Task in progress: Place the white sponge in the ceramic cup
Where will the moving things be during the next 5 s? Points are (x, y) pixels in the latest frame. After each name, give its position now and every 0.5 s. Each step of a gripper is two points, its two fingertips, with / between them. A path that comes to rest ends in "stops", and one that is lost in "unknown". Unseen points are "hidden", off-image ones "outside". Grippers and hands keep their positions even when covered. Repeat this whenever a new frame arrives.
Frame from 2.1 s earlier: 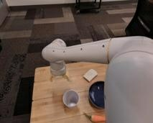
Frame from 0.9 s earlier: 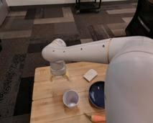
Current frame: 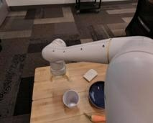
robot's right gripper: (53, 80)/(68, 79) (53, 80)/(68, 79) (53, 80)/(68, 79) (53, 80)/(68, 79) (53, 80)/(68, 79) (53, 80)/(68, 79) (53, 80)/(68, 79) (53, 80)/(68, 79) (55, 79)/(70, 78) (60, 75)/(75, 75) (68, 73)/(83, 74)

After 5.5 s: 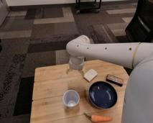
robot's right gripper: (69, 73)/(83, 74) (68, 73)/(83, 74) (69, 73)/(83, 74) (72, 71)/(85, 73) (74, 69)/(88, 73) (75, 68)/(88, 73) (79, 69)/(92, 73) (83, 70)/(96, 74) (85, 70)/(98, 74) (85, 70)/(98, 74) (84, 70)/(96, 74)

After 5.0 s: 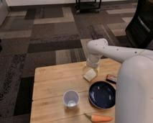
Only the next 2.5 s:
robot's right gripper: (84, 70)/(96, 74) (84, 71)/(96, 74) (83, 72)/(95, 77) (87, 72)/(98, 76) (87, 71)/(99, 76) (86, 71)/(97, 76)

